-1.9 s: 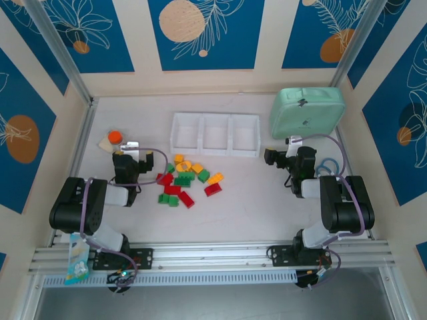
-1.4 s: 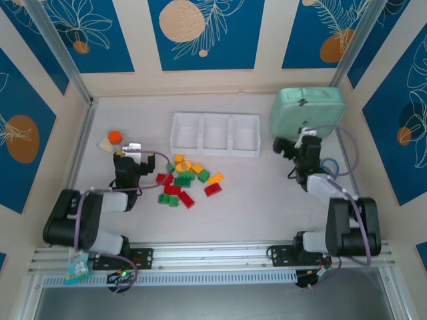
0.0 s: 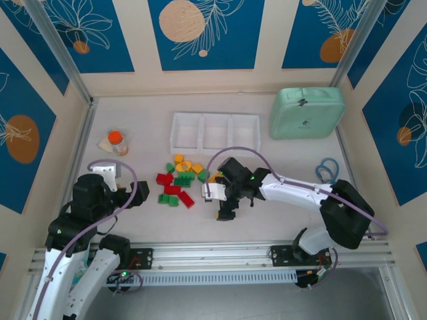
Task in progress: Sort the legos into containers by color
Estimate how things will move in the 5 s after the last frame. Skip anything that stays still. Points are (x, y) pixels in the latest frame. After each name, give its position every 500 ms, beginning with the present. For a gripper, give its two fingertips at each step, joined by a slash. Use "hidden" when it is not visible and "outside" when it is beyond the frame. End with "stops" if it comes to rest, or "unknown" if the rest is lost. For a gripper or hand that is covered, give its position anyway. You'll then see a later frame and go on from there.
red rectangular brick: hidden (213, 189) (213, 190) (215, 193) (216, 201) (216, 201) (215, 199) (217, 175) (221, 141) hidden (241, 140)
robot's right gripper: (218, 214)/(217, 190) (210, 203)/(207, 183) (216, 205)/(212, 186) (219, 210)/(215, 193) (221, 209)/(218, 193) (222, 208)/(219, 192) (220, 203)/(219, 196) (217, 183)/(217, 176) (231, 134)/(236, 131) (240, 134)/(246, 133) (238, 132)/(250, 132)

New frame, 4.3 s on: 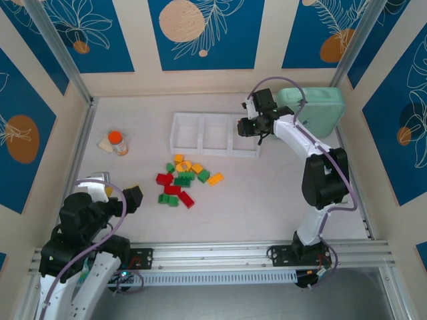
robot's left gripper: (113, 186)/(138, 185) (113, 185)/(137, 183) (123, 184)/(147, 182) stops
robot's right gripper: (242, 131)/(248, 130) (240, 136)/(247, 136) (234, 132)/(255, 133) (225, 162)/(246, 158) (207, 186)/(224, 172) (214, 187)/(230, 172) (213, 186)/(227, 174) (212, 185)/(227, 174) (211, 183)/(227, 174) (214, 182)/(226, 174) (214, 179)/(224, 171)

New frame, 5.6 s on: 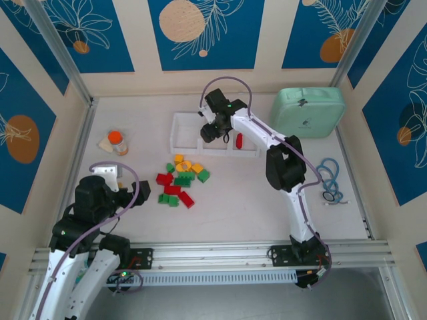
green square brick: (204, 175) (204, 175) (204, 175) hidden hidden hidden hidden hidden hidden (182, 143) (182, 143)
robot's left gripper: (122, 184)/(146, 182) (122, 184)/(146, 182) (128, 182)/(151, 181) (138, 181)/(159, 182) (138, 181)/(159, 182) (138, 181)/(158, 182) (136, 181)/(157, 182) (135, 180)/(156, 181) stops
robot's right gripper: (208, 138)/(217, 131) (205, 141)/(220, 131) (202, 164)/(217, 153) (201, 183)/(213, 170) (201, 178)/(209, 170) (205, 182)/(210, 175) (194, 153)/(200, 148) (182, 143)/(187, 137) (183, 147)/(193, 133) (199, 160)/(210, 146) (197, 172)/(206, 163)

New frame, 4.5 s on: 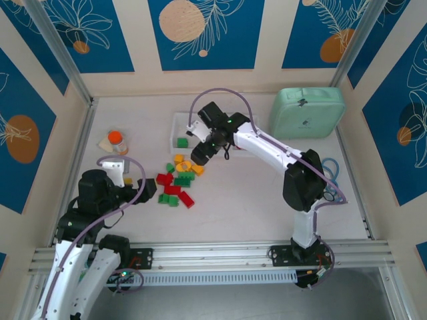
yellow square brick: (197, 169) hidden hidden hidden (202, 137) (204, 138) (207, 140) (210, 142) stops
red rectangular brick: (186, 199) (186, 199) (186, 199) (186, 199) (186, 199) (186, 199) (186, 199) (186, 199) (186, 199) (186, 199) (192, 187)
robot's left gripper: (132, 180)/(154, 180) (132, 179)/(153, 179) (131, 179)/(153, 179) (131, 179)/(153, 179) (131, 179)/(153, 179) (131, 179)/(153, 179) (131, 179)/(153, 179) (136, 182)/(157, 180) (130, 189)/(154, 184) (129, 192)/(152, 190) (129, 191)/(151, 193)
robot's right gripper: (198, 159)/(209, 145) (197, 171)/(206, 162) (197, 174)/(204, 167) (200, 173)/(205, 168) (201, 153)/(205, 149) (214, 130)/(219, 128) (206, 130)/(225, 124) (223, 120)/(245, 117) (199, 151)/(218, 144) (186, 203)/(202, 191) (182, 211)/(194, 200)

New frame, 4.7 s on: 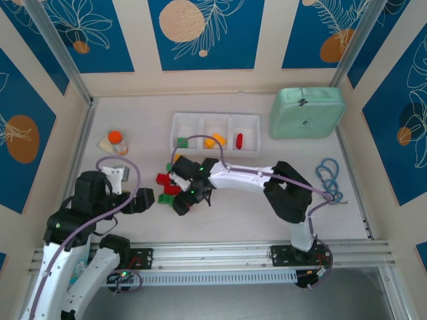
red rectangular brick: (186, 199) (196, 179) (206, 158) (216, 138) hidden hidden hidden (245, 127) stops
long green brick: hidden hidden hidden (185, 175) (185, 175) (185, 175) (185, 175) (185, 175) (185, 175) (188, 176) (208, 193)
robot's left gripper: (130, 192)/(153, 192) (128, 190)/(150, 193) (129, 190)/(151, 192) (137, 184)/(158, 187) stops
robot's right gripper: (182, 210)/(196, 198) (184, 209)/(194, 199) (194, 201)/(198, 197) (219, 149)/(224, 146) (237, 135)/(242, 134) (230, 132)/(247, 129) (205, 152)/(222, 145) (188, 172)/(207, 165) (179, 178)/(199, 174) (182, 174)/(199, 171) (190, 174)/(201, 171)

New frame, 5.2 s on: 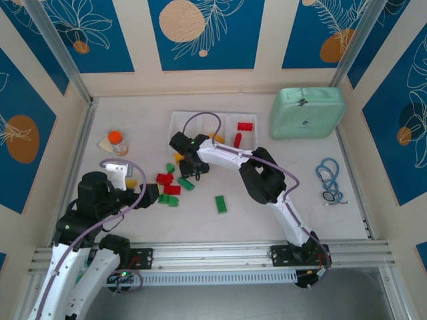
long green brick: (221, 204) (221, 204) (221, 204) (207, 190) hidden (188, 125) (189, 129) (190, 135) (191, 141) hidden hidden
robot's right gripper: (190, 175)/(201, 171) (204, 180)/(223, 176) (217, 202)/(231, 199) (216, 203)/(222, 201) (177, 129)/(182, 127) (183, 126)/(188, 125) (182, 131)/(197, 127) (190, 182)/(203, 171) (189, 195)/(199, 181) (187, 187)/(189, 183) (186, 158)/(190, 156)

